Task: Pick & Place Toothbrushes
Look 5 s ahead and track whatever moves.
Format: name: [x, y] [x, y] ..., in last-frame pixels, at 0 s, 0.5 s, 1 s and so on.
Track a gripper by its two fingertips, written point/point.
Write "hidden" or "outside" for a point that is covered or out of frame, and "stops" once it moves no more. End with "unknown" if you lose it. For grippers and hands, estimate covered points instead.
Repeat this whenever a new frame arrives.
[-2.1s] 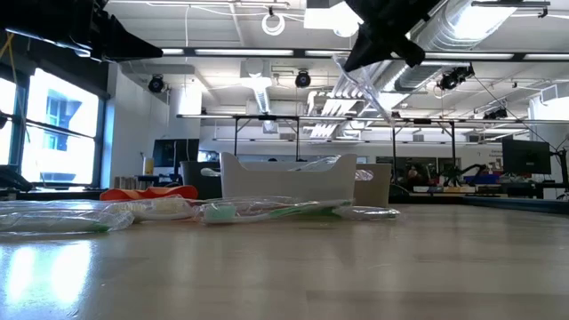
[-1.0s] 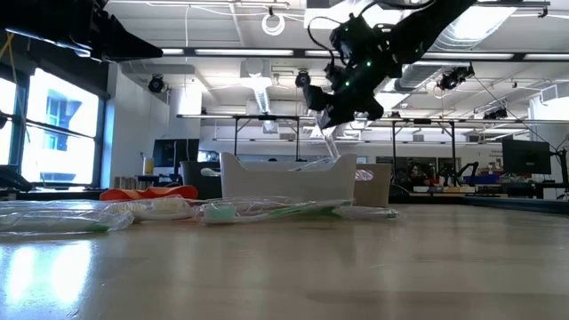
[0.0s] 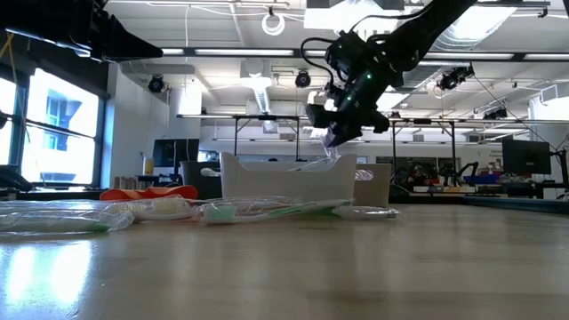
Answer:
wrapped purple toothbrush: [333, 161] [331, 166] [329, 170] stops
robot's right gripper: [329, 145]/[332, 145] [326, 133]/[335, 135] [335, 83]/[342, 87] [361, 87]/[368, 94] [415, 104]/[427, 110] [473, 105]/[489, 108] [535, 99]/[559, 100] outside outside outside outside

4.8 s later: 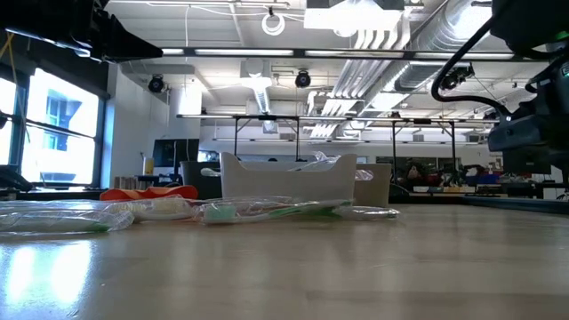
wrapped pink toothbrush: hidden hidden [564, 222] [534, 174] [483, 138] [436, 127] [397, 125] [358, 124] [369, 131] [379, 139] [371, 164]
robot's right gripper: outside outside [555, 225]/[563, 226] [498, 172]/[499, 173] [439, 123]/[440, 124] [387, 105]/[387, 106] [357, 96]/[358, 96] [357, 97]/[358, 97] [372, 96]/[373, 96] [377, 110]/[378, 110] [368, 142]/[368, 142]

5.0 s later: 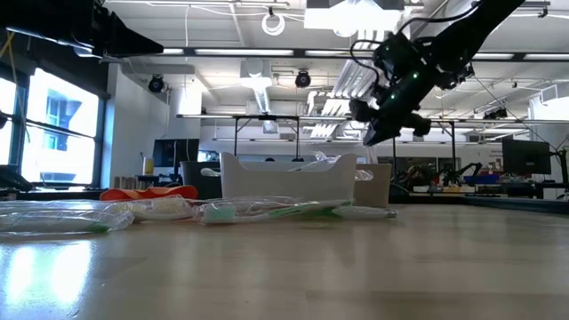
wrapped pink toothbrush: [371, 164] [366, 174] [364, 177] stops
robot's left gripper: [166, 50]/[166, 49] [166, 50]/[166, 49] [166, 50]/[166, 49] [166, 50]/[166, 49] [166, 50]/[166, 49] [166, 50]/[166, 49] [166, 51]/[165, 51] [161, 66]/[161, 65] [165, 88]/[165, 87] [145, 119]/[144, 117] [134, 92]/[133, 90]
robot's right gripper: [368, 142]/[368, 142] [364, 153]/[367, 153] [350, 142]/[360, 143] [346, 92]/[355, 97] [342, 68]/[349, 76] [338, 43]/[342, 56] [348, 32]/[349, 36] [369, 4]/[369, 4] [353, 35]/[353, 36] [342, 36]/[342, 36] [346, 62]/[346, 62]

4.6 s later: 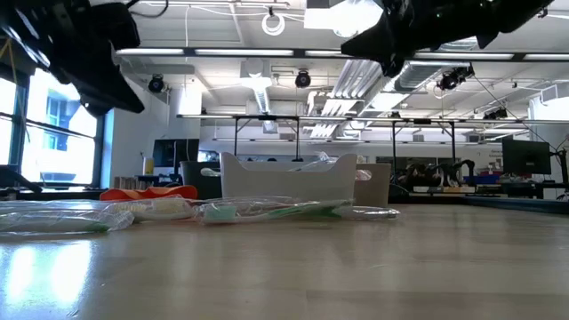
wrapped green toothbrush: [53, 222] [53, 222] [53, 222] [53, 222] [54, 223] [52, 217] [44, 201] [43, 169] [83, 98] [145, 86] [212, 95]
robot's left gripper: [144, 111]/[144, 109] [116, 96]/[115, 94] [49, 93]/[47, 91] [33, 150]/[14, 146] [32, 202]/[9, 204] [20, 229]/outside outside outside [96, 92]/[94, 90] [173, 87]/[173, 86] [223, 86]/[224, 85]
robot's right gripper: [342, 47]/[342, 47] [346, 62]/[346, 63] [346, 64]/[346, 64] [346, 66]/[347, 67] stops

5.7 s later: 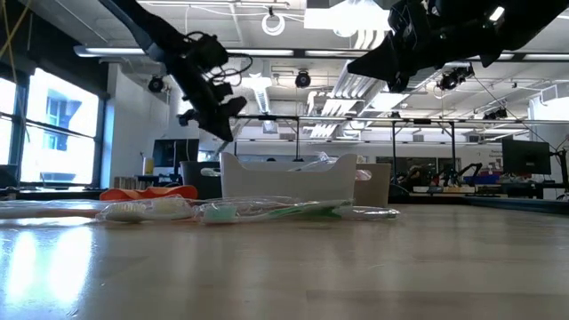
wrapped green toothbrush: [217, 154] [208, 175] hidden hidden hidden hidden hidden hidden hidden hidden hidden
robot's left gripper: [228, 138]/[229, 138] [224, 166]/[225, 166] [222, 172]/[226, 172] [223, 155]/[231, 156] [225, 124]/[229, 123] [204, 79]/[204, 78] [126, 77]/[126, 76] [63, 95]/[63, 94] [1, 97]/[3, 96] outside outside

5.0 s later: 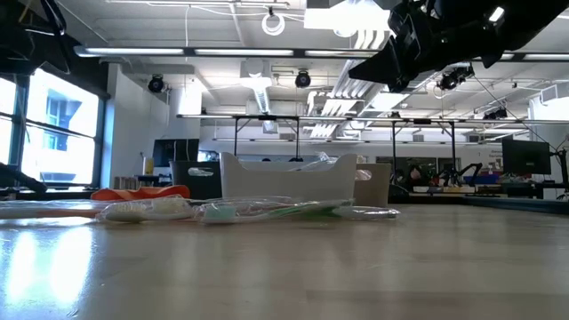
wrapped pink toothbrush: hidden hidden hidden hidden hidden hidden [61, 119] [136, 80] [196, 71] [256, 61] [279, 56]
robot's left gripper: outside outside outside outside outside outside [12, 115]/[12, 115] [118, 92]/[118, 92] [205, 72]/[205, 72] [252, 79]/[252, 79] [274, 85]/[274, 85]
robot's right gripper: [349, 75]/[349, 75] [350, 76]/[350, 76] [350, 77]/[350, 77] [350, 77]/[350, 77] [350, 77]/[350, 77] [350, 77]/[350, 77] [350, 77]/[350, 77] [350, 77]/[350, 77] [350, 76]/[350, 76] [346, 61]/[346, 61] [337, 63]/[337, 64]

